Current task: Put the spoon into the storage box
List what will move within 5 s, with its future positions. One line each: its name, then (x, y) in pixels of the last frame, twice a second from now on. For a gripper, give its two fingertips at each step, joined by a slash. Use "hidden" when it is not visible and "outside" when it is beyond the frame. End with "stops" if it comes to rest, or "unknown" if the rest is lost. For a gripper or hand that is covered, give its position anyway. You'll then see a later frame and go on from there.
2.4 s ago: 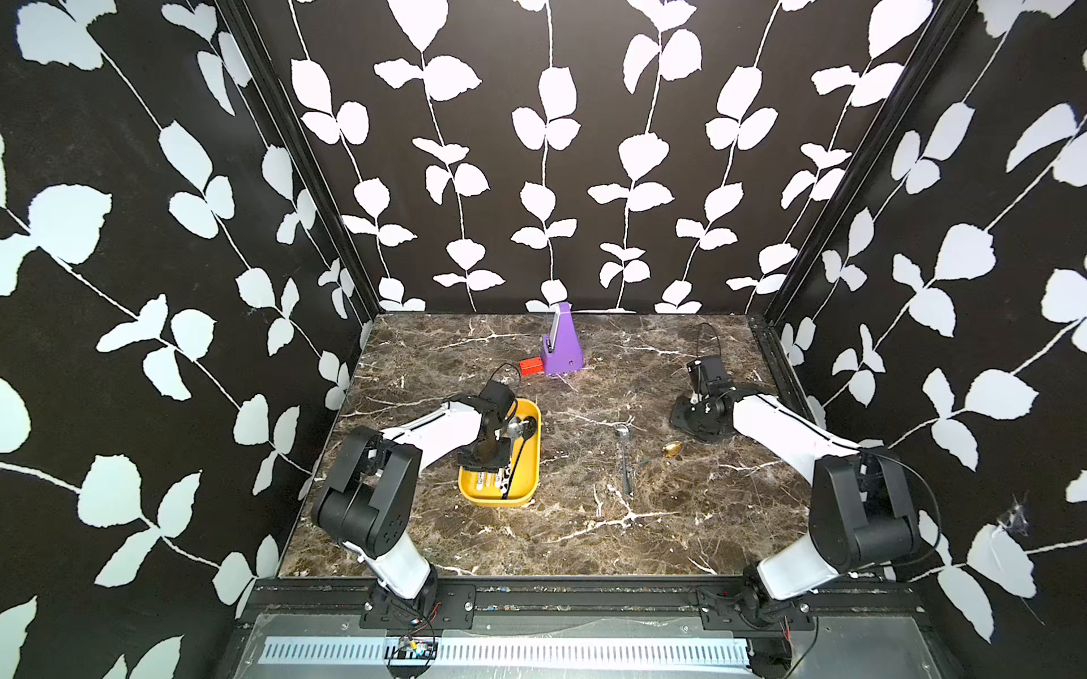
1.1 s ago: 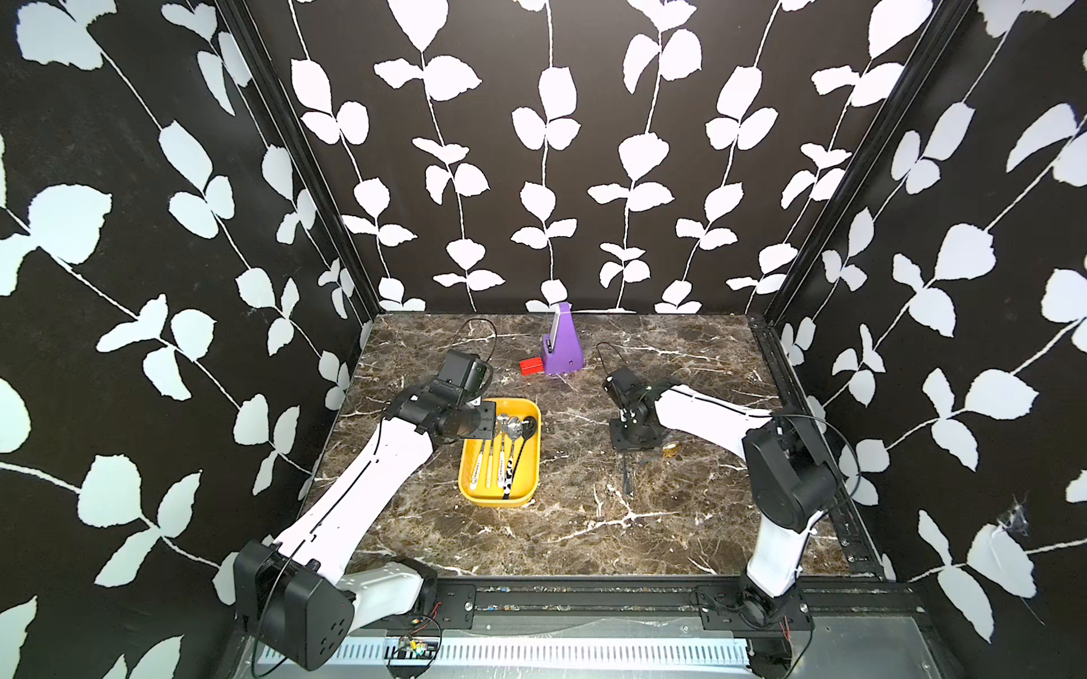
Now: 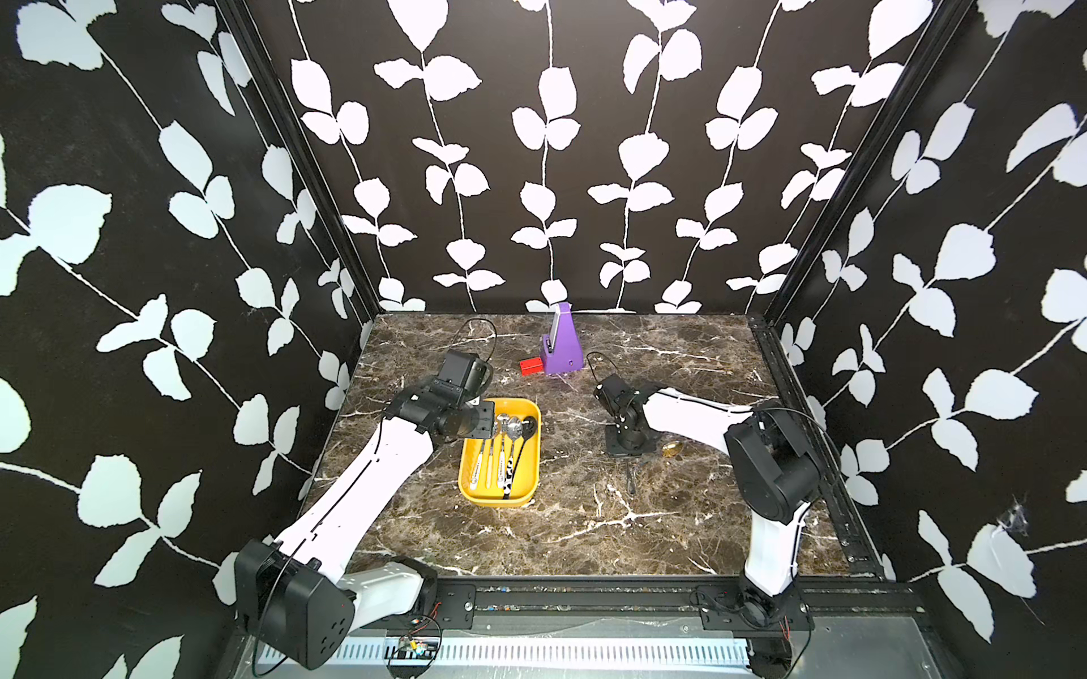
silver spoon with grey handle: (627, 460) (586, 455) (544, 450) (519, 447) (518, 453) (520, 457) (520, 458) (520, 458) (520, 458) hidden hidden
robot's left gripper: (464, 418)/(487, 420) (453, 417)/(477, 417) (441, 425)/(465, 424) (436, 436)/(460, 435) (436, 435)/(460, 435) (436, 436)/(460, 435) (445, 431)/(468, 430) (542, 417)/(561, 427) (637, 442)/(650, 458) (645, 451)/(656, 465) (647, 454)/(654, 466)
robot's right gripper: (624, 455)/(624, 455) (603, 426)/(603, 426) (529, 413)/(530, 413) (510, 437)/(510, 437) (516, 447)/(517, 447) (515, 451)/(520, 451) (514, 424)/(522, 424) (652, 386)/(662, 390) (715, 436)/(724, 442) stops

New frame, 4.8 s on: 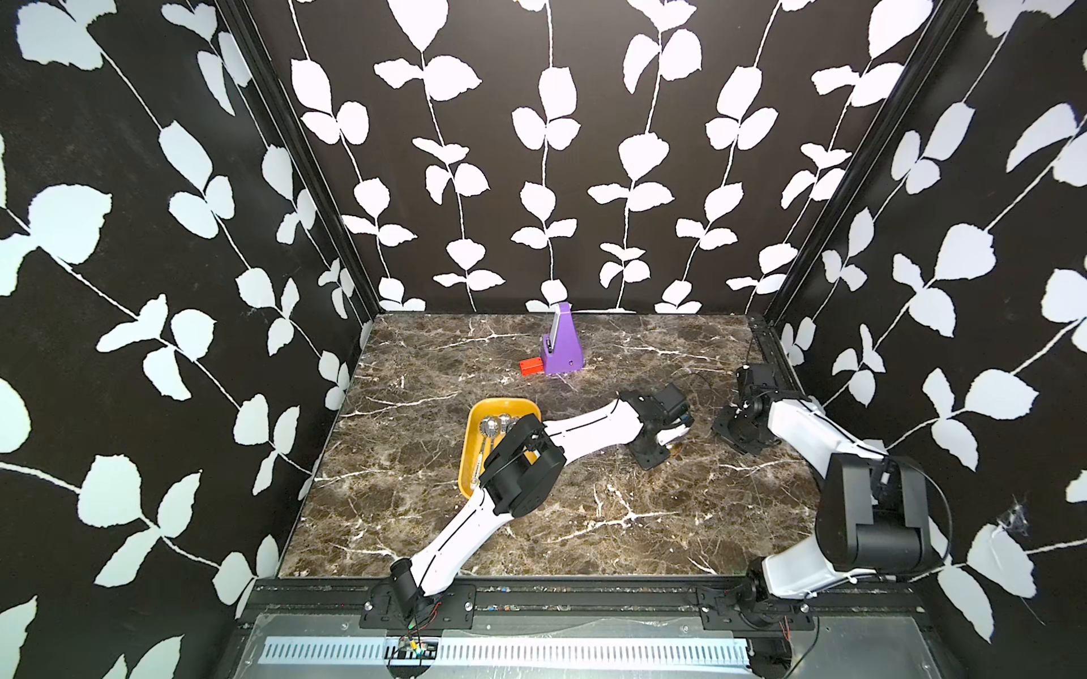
gold spoon with brown handle: (668, 469) (667, 469) (661, 466) (596, 432) (540, 443) (499, 453) stops
robot's left gripper: (645, 452)/(654, 465) (653, 462)/(653, 463) (651, 460)/(651, 461) (595, 418)/(596, 418) (504, 438)/(505, 438) (500, 451)/(501, 451) (497, 455)/(499, 456) (486, 447)/(506, 450) (445, 387)/(475, 388) (407, 413)/(437, 410) (418, 406)/(447, 405)
robot's right gripper: (720, 438)/(730, 444) (722, 437)/(731, 443) (722, 434)/(731, 440) (721, 433)/(730, 439) (716, 433)/(725, 439) (715, 433)/(724, 439) (715, 433)/(724, 439) (715, 434)/(724, 440) (701, 385)/(721, 390) (693, 403)/(731, 401) (710, 390)/(747, 391)

